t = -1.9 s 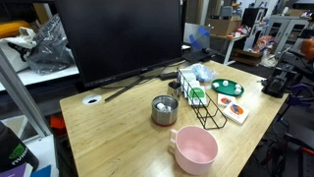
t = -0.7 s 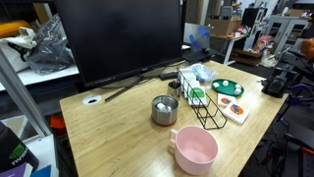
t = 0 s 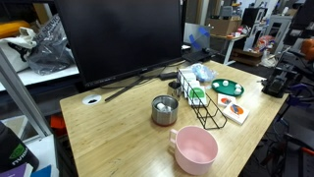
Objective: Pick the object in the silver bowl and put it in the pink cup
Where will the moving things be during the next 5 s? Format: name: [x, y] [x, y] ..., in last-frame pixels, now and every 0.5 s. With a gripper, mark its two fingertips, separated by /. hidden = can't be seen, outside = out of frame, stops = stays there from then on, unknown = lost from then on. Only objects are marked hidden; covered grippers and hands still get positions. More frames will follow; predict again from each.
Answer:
gripper: [286, 41]/[288, 44] [278, 41]/[279, 45] [240, 45]/[238, 51] [219, 55]/[214, 62] [217, 53]/[212, 60] [194, 60]/[188, 69] [177, 76]/[170, 85] [173, 81]/[166, 90] [171, 83]/[163, 92] [170, 93]/[161, 103] [170, 96]/[161, 106]

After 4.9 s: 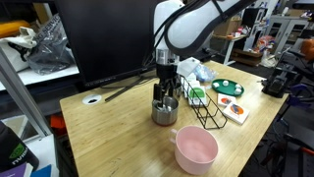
gripper: [170, 96]/[161, 106] [170, 97]/[161, 107] [168, 98]/[160, 108] [169, 100]/[160, 110] [169, 101]/[161, 111] [169, 102]/[161, 112] [168, 104]/[162, 112] [166, 108]/[164, 112] [169, 106]/[162, 114] stops

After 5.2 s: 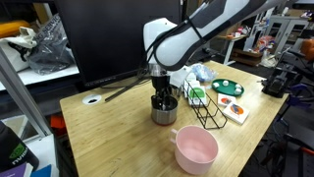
silver bowl: [164, 109] [164, 109] [164, 109] [162, 108] [162, 108] [159, 107] [156, 106] stops
small white creamer cup: [162, 107] [160, 107] [159, 107] hidden hidden hidden [154, 104] [152, 104] stops
gripper: [167, 105]/[161, 113] [165, 106]/[162, 110] [164, 108]/[163, 111] [165, 105]/[160, 111] [166, 103]/[159, 112] [163, 102]/[156, 111] [161, 101]/[154, 110] [159, 103]/[156, 107] [159, 107]/[159, 107] stops

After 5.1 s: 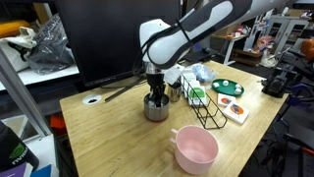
silver bowl: [156, 106] [156, 106] [154, 105] [153, 104] [152, 103] [149, 102] stops
small white creamer cup: [152, 104] [151, 104] [149, 103] hidden hidden hidden hidden hidden hidden [146, 98] [145, 98]
gripper: [159, 106]/[158, 107] [156, 104]/[156, 104] [153, 104]/[153, 104] [152, 105]/[152, 105] [151, 105]/[151, 105] [148, 103]/[148, 103] [148, 100]/[145, 102] [148, 100]/[145, 103] [149, 98]/[143, 103] [150, 93]/[142, 101] [149, 93]/[141, 102]

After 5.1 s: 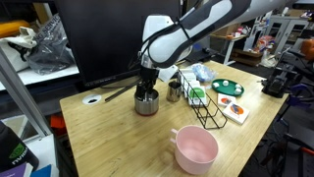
gripper: [149, 94]/[141, 102] [146, 99]/[142, 103] [144, 99]/[143, 101] [143, 99]/[142, 101] [145, 97]/[140, 103] [146, 92]/[139, 102] [143, 95]/[138, 102] [142, 96]/[138, 103] stops

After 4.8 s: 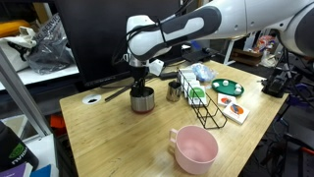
small white creamer cup: hidden hidden [141, 96] [141, 96] [134, 97] [129, 92] [132, 96] [149, 103] [170, 108] [175, 108] [175, 108]
gripper: [141, 96]/[138, 103] [139, 99]/[138, 102] [139, 100]/[137, 103] [139, 100]/[137, 102] [134, 96]/[132, 98] [131, 90]/[129, 92] [132, 90]/[129, 93] [152, 102]/[150, 105] [175, 107]/[174, 111] stops

